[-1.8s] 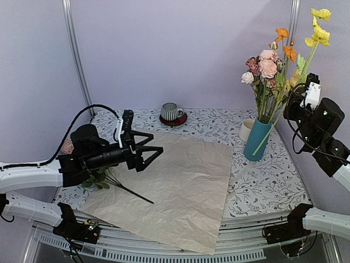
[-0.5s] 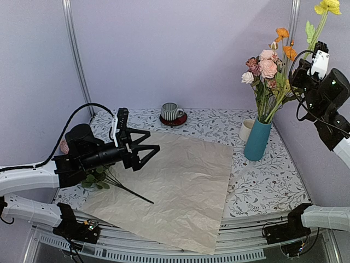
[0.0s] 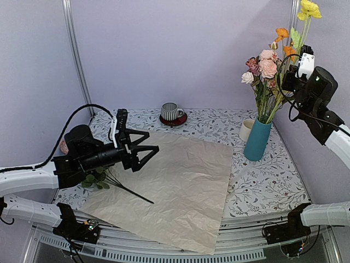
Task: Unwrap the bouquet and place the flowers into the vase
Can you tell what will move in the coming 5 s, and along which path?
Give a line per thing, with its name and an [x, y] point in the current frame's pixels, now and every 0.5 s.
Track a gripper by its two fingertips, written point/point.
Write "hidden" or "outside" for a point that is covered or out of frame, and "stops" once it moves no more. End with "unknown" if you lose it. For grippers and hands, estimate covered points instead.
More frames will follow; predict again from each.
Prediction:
yellow poppy stem: [297, 48] [281, 64] [278, 67] stops
robot's left gripper: [149, 134]/[158, 148] [147, 135]/[156, 148] [147, 135]/[156, 148] [148, 136]/[157, 149] [150, 137]/[159, 151] [151, 139]/[162, 152] [133, 145]/[150, 146] [116, 172]/[127, 163] [108, 192]/[117, 180] [106, 189]/[113, 177] [108, 185]/[111, 179]
robot's right gripper: [291, 66]/[292, 67] [273, 96]/[274, 96] [263, 103]/[275, 106] [263, 97]/[282, 101] [254, 104]/[270, 105] [239, 121]/[250, 115] [210, 140]/[221, 129] [191, 142]/[202, 129] [192, 155]/[203, 141] stops

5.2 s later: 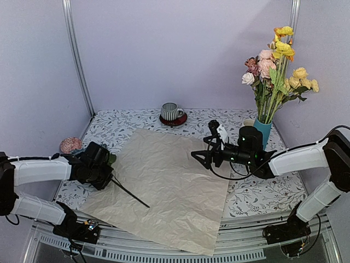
blue rose bunch: [100, 169] [122, 120] [142, 113] [155, 110] [157, 111] [160, 110] [172, 104] [182, 97] [185, 97] stops
robot's left gripper: [110, 178]/[111, 177] [126, 145]/[126, 145] [147, 142]/[148, 142] [154, 144]/[154, 145] [157, 147]/[157, 148] [157, 146]/[159, 153] [151, 157]/[154, 170] [156, 162]/[158, 176] [162, 163]/[166, 178] [166, 163]/[170, 177] [169, 164]/[171, 171]
robot's right gripper: [192, 154]/[203, 140] [180, 155]/[189, 140] [156, 157]/[162, 147] [155, 147]/[158, 140] [153, 145]/[156, 140] [156, 140]/[156, 140] [167, 135]/[168, 135] [174, 127]/[174, 126] stops

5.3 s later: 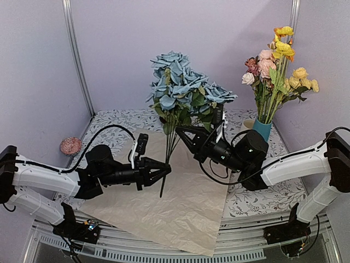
yellow poppy stem: [278, 67] [278, 67] [278, 67] [278, 67] [278, 67] [278, 67] [278, 67] [278, 67] [277, 67] [274, 66] [271, 65]
blue rose bunch: [186, 99] [182, 98] [178, 96] [181, 99] [194, 98] [259, 90] [322, 78] [312, 62] [301, 63] [292, 76] [287, 85]
robot's left gripper: [170, 167]/[171, 170] [167, 165]/[168, 166] [166, 164]/[166, 164] [168, 167]/[169, 168] [167, 162]/[171, 174] [162, 161]/[168, 175] [161, 161]/[167, 174] [160, 161]/[166, 175] [157, 158]/[163, 174] stops
robot's right gripper: [176, 129]/[177, 128] [177, 136]/[180, 129] [172, 151]/[176, 144] [163, 149]/[165, 144] [172, 148]/[173, 148] [234, 129]/[234, 129] [289, 108]/[290, 108] [287, 90]/[288, 90] [283, 85]/[284, 85] [272, 107]/[273, 107] [267, 113]/[268, 113]

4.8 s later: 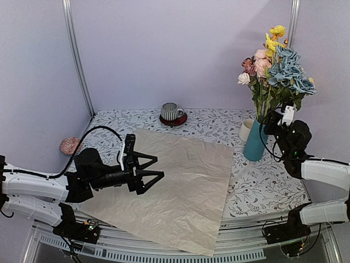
yellow poppy stem: [272, 65] [270, 65] [271, 65] [271, 65] [271, 65] [271, 65] [270, 63] [263, 61] [274, 70] [275, 85] [275, 90]
blue rose bunch: [288, 82] [286, 89] [288, 94] [288, 94] [288, 94] [288, 94] [286, 92] [282, 84] [283, 92] [276, 110] [275, 114]
teal vase: [257, 140] [256, 140] [256, 140] [256, 140] [256, 140] [256, 140] [255, 138] [255, 134] [260, 128] [265, 139] [269, 143]
mixed pink, orange and cream flowers: [267, 77] [265, 76] [265, 76] [265, 76] [265, 76] [265, 76] [264, 75] [256, 69] [259, 73] [261, 89] [261, 94]
robot's left gripper: [157, 159]/[163, 174] [156, 159]/[162, 174] [155, 159]/[161, 174] [151, 159]/[161, 172] [117, 142]/[134, 144] [86, 140]/[105, 140] [80, 141]/[99, 140] [81, 135]/[98, 136] [82, 134]/[100, 135] [82, 134]/[100, 135] [77, 121]/[95, 116]
robot's right gripper: [268, 110]/[270, 111] [264, 119]/[266, 120] [262, 122]/[271, 124] [251, 136]/[264, 137] [254, 138]/[273, 136] [262, 140]/[281, 137] [264, 137]/[282, 135] [265, 134]/[283, 133] [265, 134]/[283, 133] [265, 134]/[284, 133] [271, 99]/[288, 106]

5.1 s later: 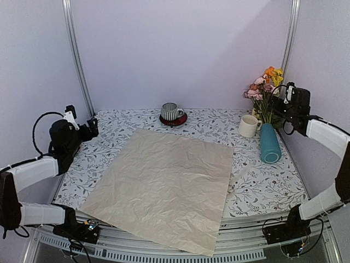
yellow poppy stem: [275, 90] [275, 90] [275, 91] [275, 91] [278, 89] [279, 76] [273, 55] [246, 43] [219, 44] [189, 49] [176, 55]
blue rose bunch: [275, 114] [275, 114] [274, 114] [274, 114] [275, 110] [274, 97] [267, 78] [236, 62] [204, 62] [173, 70] [159, 77]
teal vase: [270, 144] [269, 144] [269, 144] [269, 145] [272, 143] [272, 138] [268, 131] [245, 124] [221, 128] [197, 139] [186, 148]
mixed pink, orange and cream flowers: [261, 94] [261, 95] [261, 95] [261, 95] [260, 93] [256, 81] [246, 62] [217, 52] [188, 58] [156, 70] [143, 80]
robot's left gripper: [79, 125]/[96, 120] [92, 138]/[106, 132] [94, 139]/[107, 133] [94, 141]/[107, 135] [94, 141]/[107, 135] [94, 141]/[107, 135] [94, 141]/[108, 135] [95, 140]/[109, 135] [113, 132]/[123, 131] [122, 126]/[130, 129] [135, 131]/[140, 139]
robot's right gripper: [269, 101]/[286, 108] [262, 129]/[279, 134] [262, 132]/[278, 136] [261, 134]/[275, 137] [264, 129]/[277, 132] [263, 122]/[278, 124] [258, 112]/[274, 112] [233, 104]/[248, 99] [213, 108]/[228, 102] [182, 125]/[196, 113] [170, 136]/[183, 123]

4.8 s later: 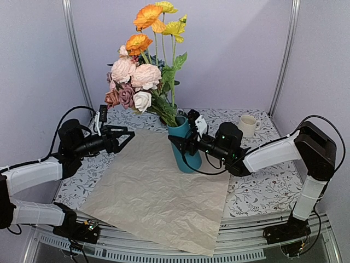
yellow poppy stem: [173, 52] [181, 59] [190, 65] [209, 68] [244, 81] [251, 83] [253, 83] [244, 71] [245, 63] [254, 57] [256, 56]
blue rose bunch: [156, 74] [163, 82] [171, 88] [181, 88] [198, 83] [201, 83] [201, 83] [208, 80] [218, 73] [229, 64] [231, 61]
teal vase: [184, 145] [188, 151] [193, 157] [196, 159] [200, 160] [200, 160] [201, 160] [210, 152] [218, 140] [223, 124] [221, 114]
beige wrapping paper: [166, 187] [166, 187] [166, 187] [167, 188] [167, 188] [168, 188] [168, 187] [173, 184] [175, 183] stops
mixed pink, orange and cream flowers: [139, 77] [148, 84] [157, 90] [169, 93] [193, 103] [197, 101] [196, 97] [193, 87] [200, 75] [212, 62] [213, 59]
robot's left gripper: [127, 129]/[134, 134] [147, 139]/[152, 146] [159, 135]/[165, 143] [173, 135]/[178, 144] [176, 137]/[180, 147] [176, 137]/[181, 147] [173, 137]/[178, 148] [161, 137]/[167, 149] [136, 141]/[145, 151] [125, 141]/[137, 148] [121, 142]/[134, 148]
robot's right gripper: [170, 134]/[184, 121] [173, 138]/[186, 126] [180, 146]/[194, 134] [185, 147]/[200, 134] [187, 141]/[204, 125] [188, 144]/[205, 130] [193, 143]/[207, 134] [198, 136]/[211, 127] [208, 118]/[222, 111] [218, 104]/[231, 100] [215, 95]/[228, 92]

